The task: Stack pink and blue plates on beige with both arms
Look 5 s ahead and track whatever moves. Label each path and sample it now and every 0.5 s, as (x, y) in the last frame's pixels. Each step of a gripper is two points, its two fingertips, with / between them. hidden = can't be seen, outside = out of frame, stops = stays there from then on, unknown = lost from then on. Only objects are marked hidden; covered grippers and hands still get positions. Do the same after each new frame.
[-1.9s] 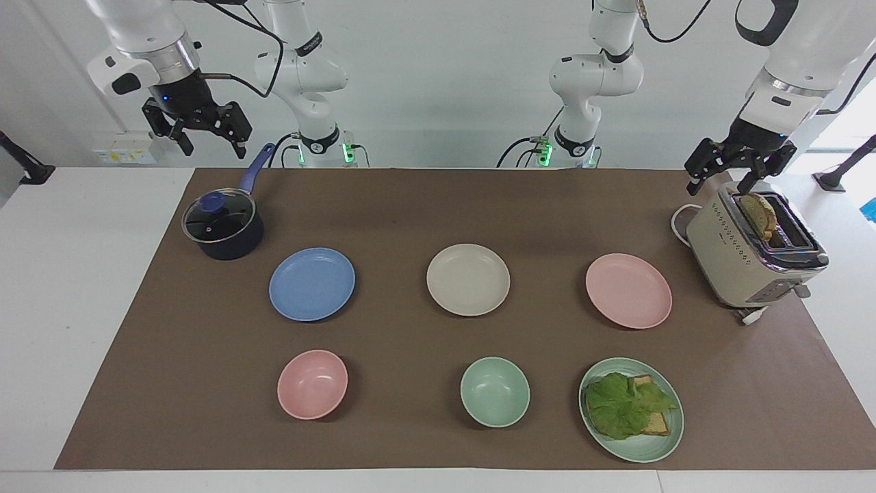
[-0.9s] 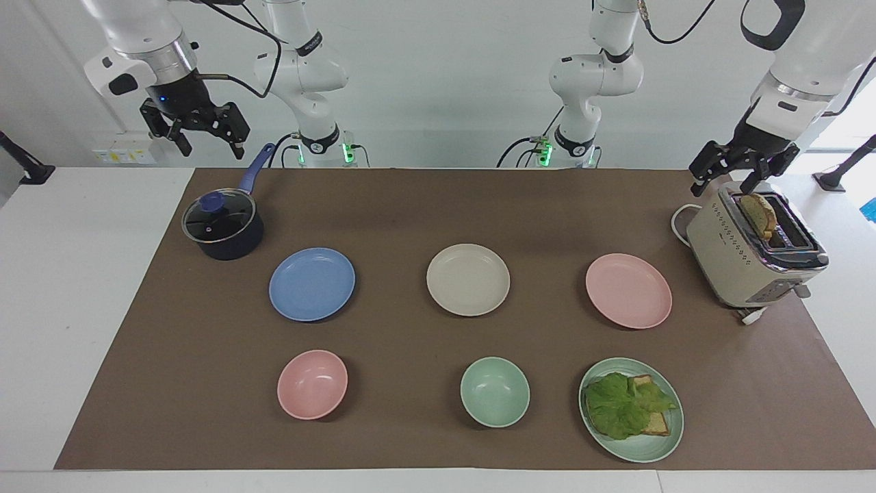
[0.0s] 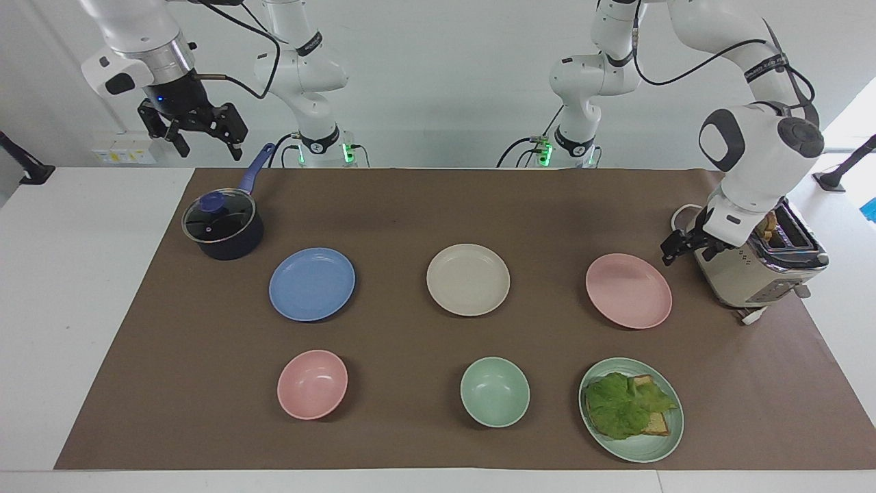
pink plate: (628, 290) (628, 290) (628, 290) (627, 290) (624, 288) (601, 275) (540, 268) (487, 263) (467, 265) (467, 272) (468, 277)
robot's left gripper: (669, 262)/(706, 257) (653, 279)/(688, 274) (646, 286)/(679, 280) (654, 287)/(665, 285) (662, 276)/(664, 276) (641, 266)/(643, 266) (582, 264)/(584, 264) (517, 258)/(519, 258) (506, 263)/(508, 264) (498, 264)/(511, 266) (509, 270)/(542, 272)

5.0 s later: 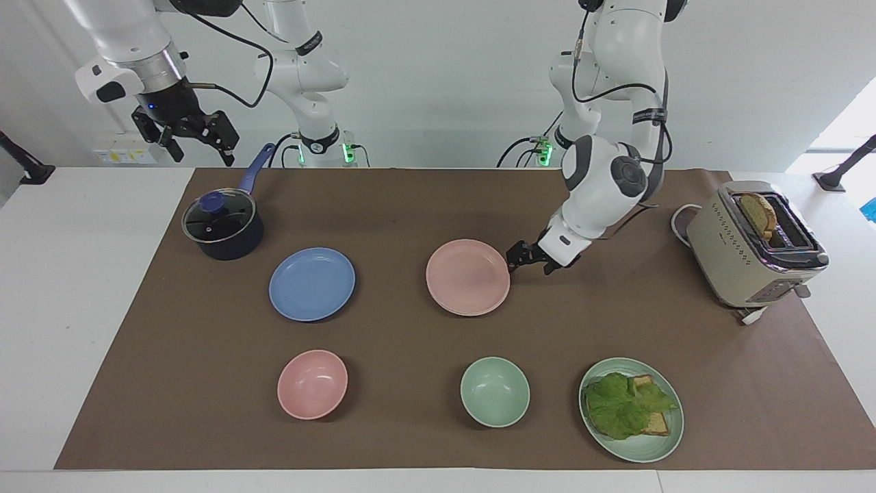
blue plate: (312, 283) (312, 283) (312, 283) (312, 283) (313, 283) (307, 282) (304, 261) (339, 246) (419, 253) (452, 265) (466, 264)
robot's left gripper: (512, 271)/(545, 272) (599, 275)/(636, 273) (660, 245)/(702, 242) (671, 216)/(715, 213) (670, 201)/(713, 198) stops
robot's right gripper: (181, 158)/(228, 162) (206, 206)/(249, 209) (240, 260)/(277, 261) (249, 282)/(285, 282) (265, 287)/(284, 285) (270, 286)/(272, 286) (257, 261)/(259, 261) (292, 248)/(294, 248) (374, 249)/(376, 249) (409, 259)/(411, 259) (425, 261)/(427, 261)

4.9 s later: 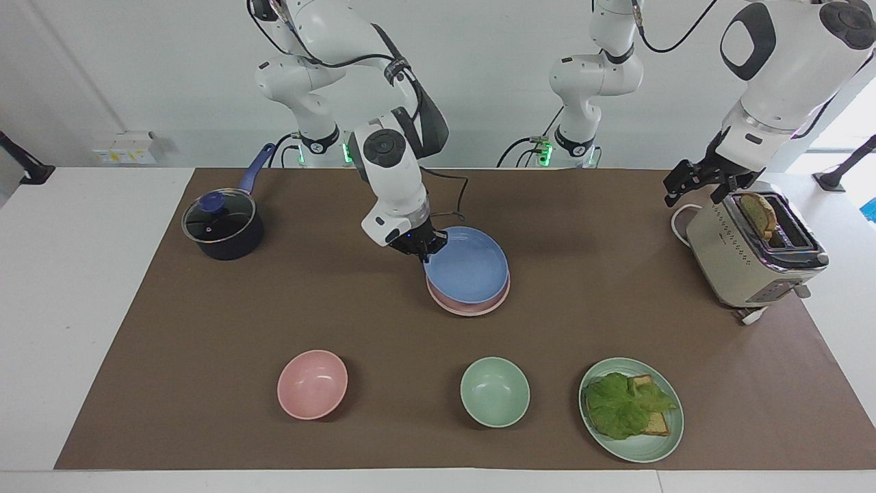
robot's right gripper: (424, 260)/(426, 260) (428, 262)/(430, 262) (426, 265)/(428, 265) (426, 269)/(428, 269) (403, 273)/(434, 272) (324, 256)/(366, 258) (265, 225)/(308, 229) (217, 217)/(258, 222) (188, 190)/(233, 195) (175, 158)/(225, 163) (179, 155)/(230, 159)

